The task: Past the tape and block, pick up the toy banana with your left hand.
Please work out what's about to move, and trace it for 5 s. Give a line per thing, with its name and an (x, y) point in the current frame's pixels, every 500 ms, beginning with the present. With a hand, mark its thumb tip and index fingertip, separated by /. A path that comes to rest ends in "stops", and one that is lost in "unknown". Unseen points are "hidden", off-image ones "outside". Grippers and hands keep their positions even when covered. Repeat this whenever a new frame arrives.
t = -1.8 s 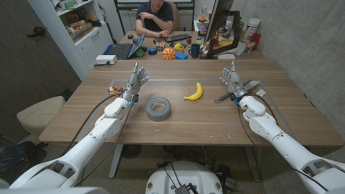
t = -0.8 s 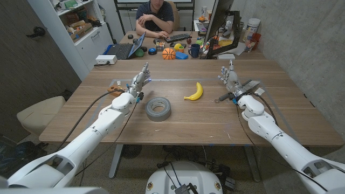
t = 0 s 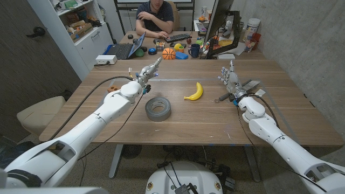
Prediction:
left robot hand: (161, 58)/(158, 67) (171, 58)/(164, 66) (180, 59)/(171, 65) (186, 62)/(176, 65) (191, 65)/(180, 66) (195, 68)/(185, 68) (199, 73)/(189, 70) (203, 77)/(193, 73) (205, 80)/(195, 77) (205, 81)/(197, 80) (204, 83)/(196, 82)
right robot hand: (231, 60)/(223, 67) (232, 60)/(223, 66) (232, 59)/(224, 65) (232, 57)/(224, 64) (233, 55)/(224, 62) (234, 54)/(224, 61) (235, 53)/(225, 60) (236, 52)/(226, 60) (236, 52)/(227, 60) stops

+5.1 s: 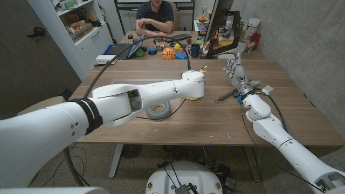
left robot hand: (203, 83)/(196, 82) (202, 85)/(196, 83) (202, 86)/(195, 83) (202, 87)/(194, 84) (200, 88)/(192, 85) (198, 89)/(190, 87) (197, 90)/(189, 88) (196, 90)/(189, 89) (196, 90)/(189, 89) (196, 89)/(189, 89) (195, 85)/(189, 84)

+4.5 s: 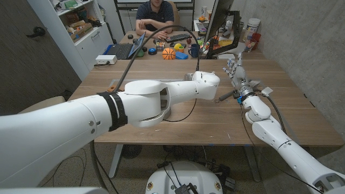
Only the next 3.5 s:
left robot hand: (196, 89)/(189, 89) (195, 85)/(189, 84) (195, 80)/(188, 79) (195, 75)/(188, 74) (195, 70)/(188, 68) (194, 64)/(187, 63) (194, 59)/(187, 58) (194, 53)/(187, 52)

